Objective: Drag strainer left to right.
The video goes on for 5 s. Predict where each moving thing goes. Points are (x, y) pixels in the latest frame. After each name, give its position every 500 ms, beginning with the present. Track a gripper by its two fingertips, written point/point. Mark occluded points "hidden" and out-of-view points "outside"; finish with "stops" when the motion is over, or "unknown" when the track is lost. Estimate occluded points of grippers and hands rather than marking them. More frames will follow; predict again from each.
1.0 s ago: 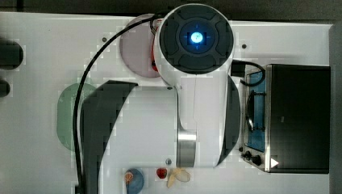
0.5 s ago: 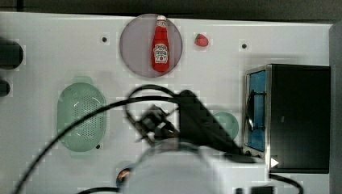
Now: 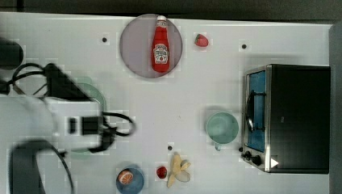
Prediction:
green oval strainer: (82, 117) (82, 117) (82, 117) (82, 117) (82, 117) (88, 115) (102, 113) (126, 118) (148, 115) (171, 112) (185, 112)
gripper: (108, 131)/(80, 104) (78, 138)/(64, 113) (70, 126)/(65, 101) (81, 122)/(80, 100) (93, 126)/(92, 105) (107, 126)/(108, 105) (118, 120)/(120, 99) (140, 127)/(142, 106) (162, 123)/(165, 102) (188, 124)/(191, 103) (198, 122)/(199, 101)

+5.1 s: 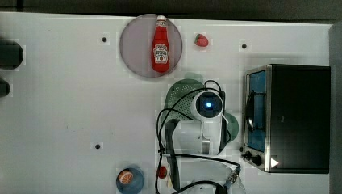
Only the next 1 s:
gripper: (200, 123)/(201, 102) (199, 124)/(195, 103) (203, 106)/(191, 78)

